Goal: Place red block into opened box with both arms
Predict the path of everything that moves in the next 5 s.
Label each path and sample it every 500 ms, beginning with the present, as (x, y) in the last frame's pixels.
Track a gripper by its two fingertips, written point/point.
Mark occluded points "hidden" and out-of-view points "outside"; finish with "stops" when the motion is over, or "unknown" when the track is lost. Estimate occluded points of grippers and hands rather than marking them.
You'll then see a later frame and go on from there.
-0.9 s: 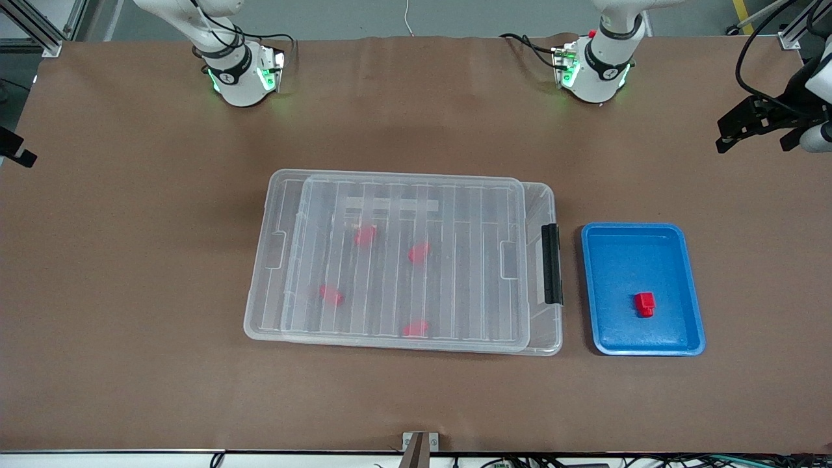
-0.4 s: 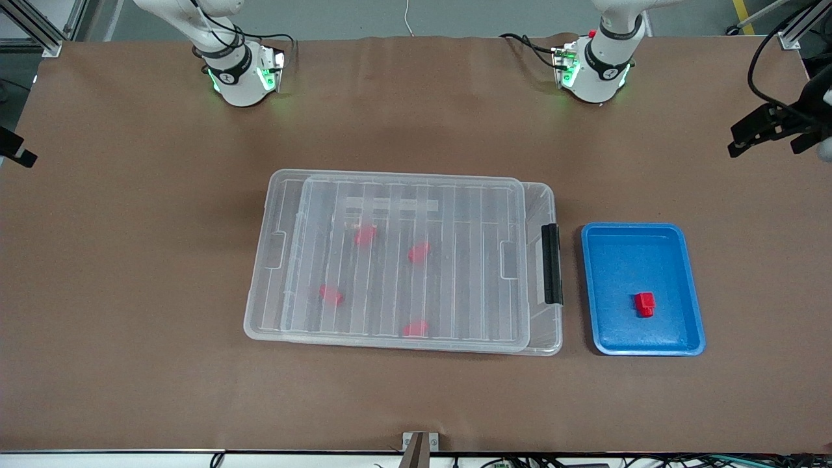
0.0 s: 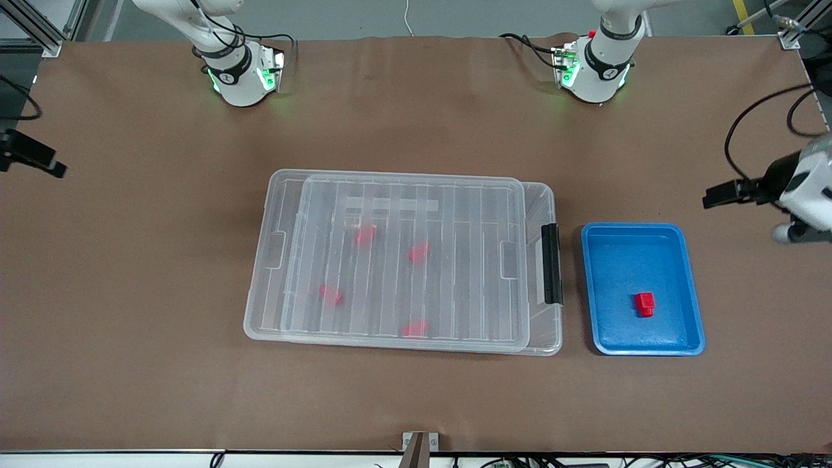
clear plastic box lid: (391, 259) (391, 259) (391, 259) (391, 259) (388, 259) (358, 259) (320, 257) (300, 256) stops
red block: (645, 304) (645, 304) (645, 304) (645, 304) (645, 304) (647, 308) (630, 275) (594, 248) (566, 239) hidden hidden
robot's left gripper: (705, 204)/(753, 201) (671, 253)/(710, 249) (654, 276)/(690, 272) (640, 294)/(673, 291) (632, 303)/(656, 301) (638, 307)/(651, 306) (632, 269)/(647, 270) (588, 247)/(603, 247) (518, 226)/(533, 224) (480, 245)/(495, 244) (482, 258)/(495, 258)
robot's right gripper: (12, 167)/(64, 173) (162, 244)/(208, 242) (229, 259)/(268, 258) (234, 256)/(273, 254) (223, 257)/(262, 254) (192, 257)/(231, 254) (148, 253)/(189, 250) (120, 248)/(163, 247) (7, 194)/(60, 203) outside/(43, 162) outside/(47, 163)

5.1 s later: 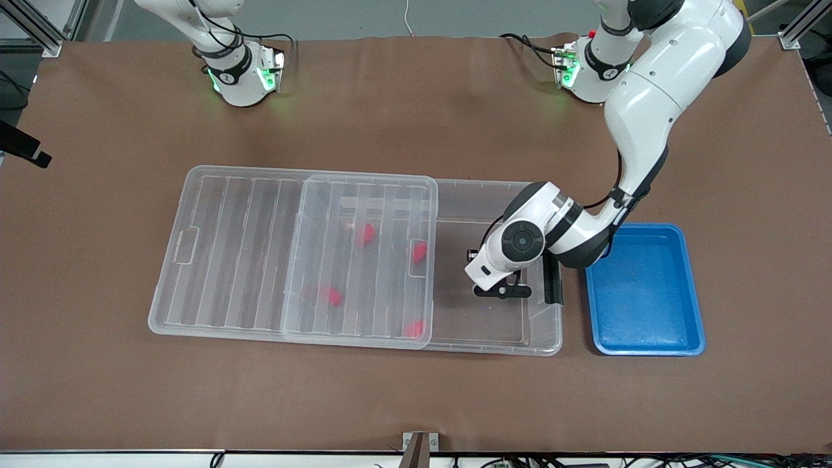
clear plastic box lid: (300, 256) (300, 256) (300, 256) (300, 256) (300, 256) (304, 256) (340, 257) (372, 258) (388, 259) stops
robot's left gripper: (483, 259)/(496, 260) (478, 263)/(499, 264) (477, 260)/(515, 259) (543, 247)/(589, 243) (651, 238)/(705, 235) (713, 210)/(777, 207) (724, 164)/(785, 161) (711, 145)/(769, 143) (704, 145)/(762, 143) (697, 144)/(756, 143) (706, 142)/(765, 141)
robot's right gripper: outside/(47, 163) outside/(48, 163) outside/(50, 163) (56, 203)/(77, 200) (150, 240)/(150, 240) (176, 239)/(176, 239) (208, 239)/(208, 239) (241, 239)/(241, 239) (256, 239)/(256, 239) (247, 242)/(257, 238) (123, 223)/(164, 217)

